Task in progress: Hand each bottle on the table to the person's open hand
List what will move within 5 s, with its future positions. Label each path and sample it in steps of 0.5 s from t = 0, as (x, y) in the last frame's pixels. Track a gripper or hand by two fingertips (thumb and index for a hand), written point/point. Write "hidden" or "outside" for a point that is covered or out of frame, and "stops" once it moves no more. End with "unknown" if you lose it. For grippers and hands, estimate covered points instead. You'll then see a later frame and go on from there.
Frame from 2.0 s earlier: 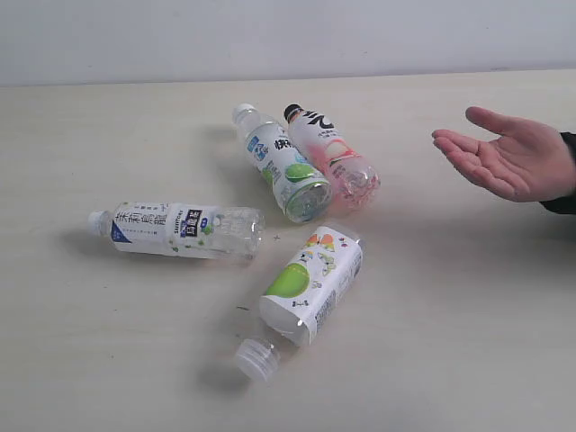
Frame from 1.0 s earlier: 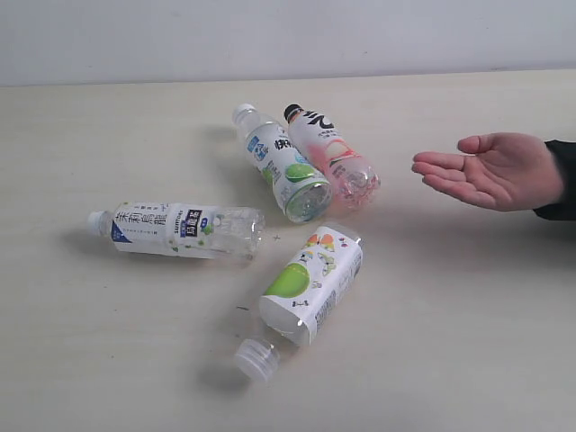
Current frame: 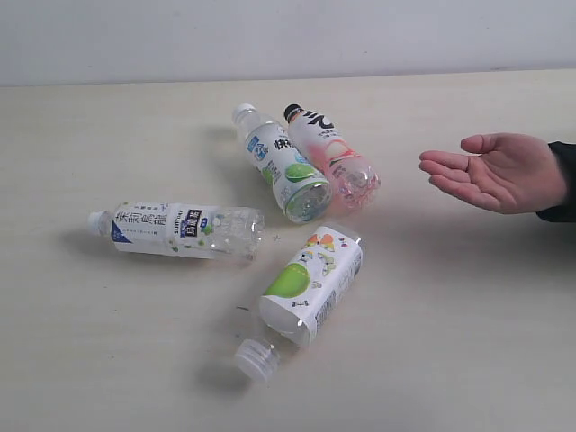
white and blue labelled tea bottle: (177, 230) (177, 230) (177, 230) (177, 230) (166, 213) (247, 188) (388, 158) (480, 145) (475, 169) (474, 179) (485, 176)
person's hand: (461, 144)/(420, 156) (459, 148)/(418, 159) (459, 145)/(419, 157) (458, 145)/(417, 156) (457, 145)/(415, 155) (456, 146)/(414, 156) (456, 147)/(413, 159) (456, 151)/(412, 166) (457, 157)/(412, 180) (457, 160)/(410, 185) (455, 156)/(401, 185)
robot's left gripper: outside (121, 126)/(121, 127) (185, 175)/(170, 242) (200, 192)/(186, 256) (190, 216)/(179, 256) (202, 160)/(215, 203) (453, 100)/(532, 93) (474, 154)/(538, 120) (468, 187)/(527, 156) (468, 187)/(528, 159) (458, 188)/(542, 155)

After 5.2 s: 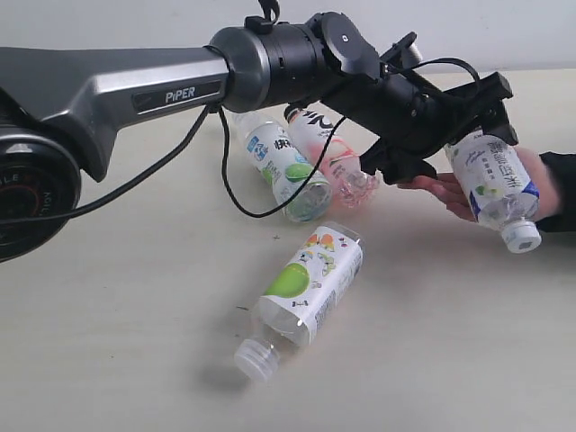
white and blue labelled tea bottle: (490, 175) (542, 95) hidden hidden hidden hidden hidden hidden hidden hidden hidden
wide bottle with green fruit cartoon label: (303, 297) (303, 297) (303, 297) (303, 297) (303, 297) (303, 297) (303, 297) (303, 297) (303, 297) (301, 297) (315, 286)
person's hand: (455, 155)/(398, 185) (518, 111)/(482, 133) outside outside outside outside (436, 135)/(400, 155) (416, 157)/(377, 165) stops
robot's left gripper: (459, 186)/(543, 154) (449, 95)/(520, 73) (374, 83)/(374, 84) (283, 104)/(284, 105) (255, 113)/(256, 113) (260, 108)/(261, 109) (268, 184)/(269, 185) (269, 209)/(324, 248) (302, 221)/(360, 278) (291, 237)/(348, 292) (288, 262)/(343, 315)

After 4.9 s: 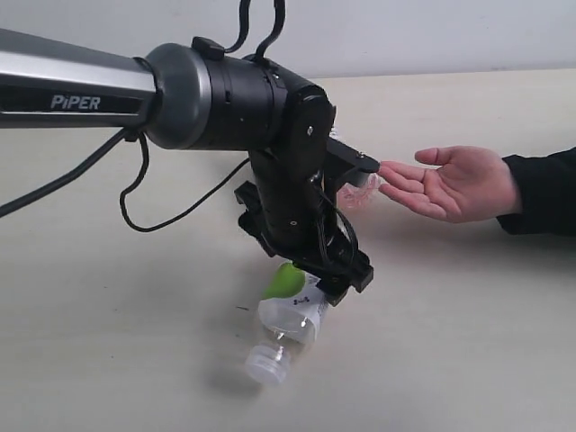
wide bottle with green fruit cartoon label: (300, 297) (374, 242) (440, 186) (461, 148) (449, 179) (448, 190) (454, 190) (466, 187) (518, 144) hidden hidden
person's hand: (416, 156)/(379, 164) (419, 158)/(379, 169) (420, 161)/(380, 174) (419, 166)/(381, 182) (425, 168)/(387, 192) (427, 174)/(383, 202) (428, 177)/(375, 211) (430, 174)/(380, 200) (511, 137)/(460, 158) outside outside
robot's left gripper: (288, 254)/(344, 307) (287, 280)/(328, 316) (457, 178)/(534, 166) (450, 164)/(510, 136) (451, 203)/(506, 181) (450, 212)/(506, 190) (443, 220)/(512, 197) (455, 193)/(530, 169) (440, 139)/(524, 119) (303, 83)/(311, 85) (182, 98)/(184, 99)

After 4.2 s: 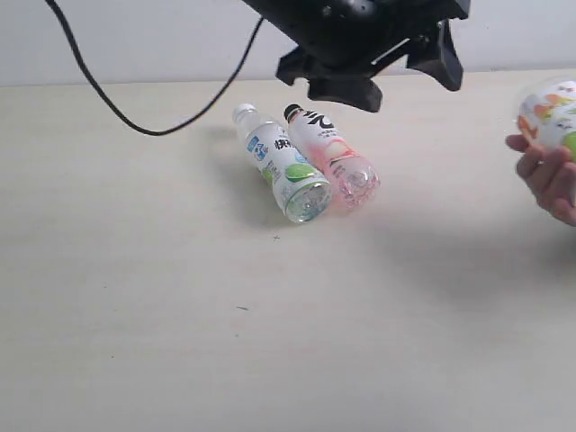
person's hand: (567, 112)/(507, 140) outside outside outside outside (430, 164)/(396, 177) (434, 167)/(393, 186) (451, 188)/(407, 213) (454, 193)/(409, 220) (454, 192)/(407, 220) (450, 192)/(402, 219)
robot's left gripper: (387, 109)/(467, 95) (260, 84)/(263, 85) (106, 166)/(108, 168) (40, 288)/(42, 290) (36, 299)/(37, 301) stops
robot's right gripper: outside outside outside outside outside outside outside outside (333, 125)/(336, 124) (245, 151)/(293, 130) (248, 163)/(295, 142)

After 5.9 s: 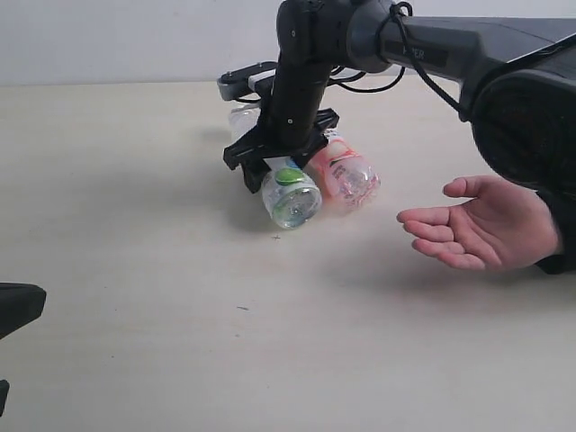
lime labelled bottle with white cap: (277, 167) (269, 154) (354, 157) (436, 174) (496, 231) (492, 232) (493, 235) hidden hidden hidden hidden
person's hand: (443, 190)/(397, 217) (443, 190)/(399, 216) (442, 182)/(397, 208) (445, 178)/(400, 204) (459, 187)/(417, 216) (464, 188)/(419, 218) (477, 185)/(423, 217) outside outside (457, 171)/(426, 187) (441, 179)/(403, 198)
robot's right gripper: (251, 187)/(292, 170) (246, 167)/(283, 154) (307, 85)/(352, 63) (417, 207)/(472, 186) (456, 253)/(512, 231) (438, 252)/(517, 220) (380, 123)/(460, 96) (325, 33)/outside (332, 61)/(393, 32) (307, 144)/(353, 118) (304, 158)/(348, 133)

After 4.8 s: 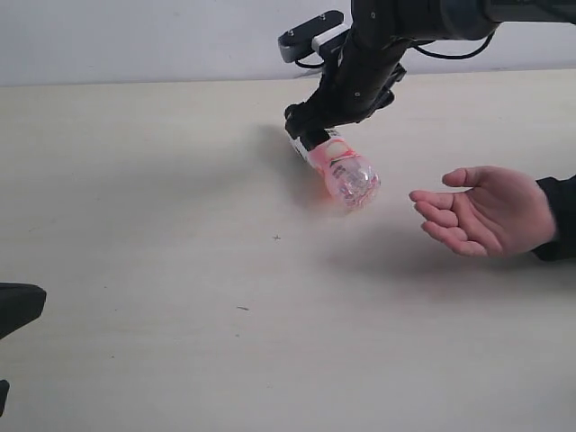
pink bottle with black cap: (332, 156) (332, 156) (331, 155) (329, 148) (333, 119) (358, 105) (411, 121) (450, 117) (498, 95) (519, 144) (498, 208)
person's hand: (443, 179)/(409, 195) (437, 178)/(393, 202) (436, 178)/(389, 206) (437, 179)/(391, 207) (437, 180)/(390, 206) (436, 179)/(390, 205) (436, 177)/(391, 201) (433, 173)/(392, 199) (435, 170)/(396, 197) (438, 172)/(400, 201) (447, 186)/(408, 216)
robot's right gripper: (306, 147)/(351, 121) (302, 162)/(345, 137) (303, 169)/(342, 146) (305, 164)/(337, 147) (306, 133)/(340, 116) (319, 104)/(360, 89) (370, 129)/(416, 112) (400, 116)/(452, 99) (444, 95)/(504, 77) (489, 135)/(554, 117) (448, 210)/(503, 192)

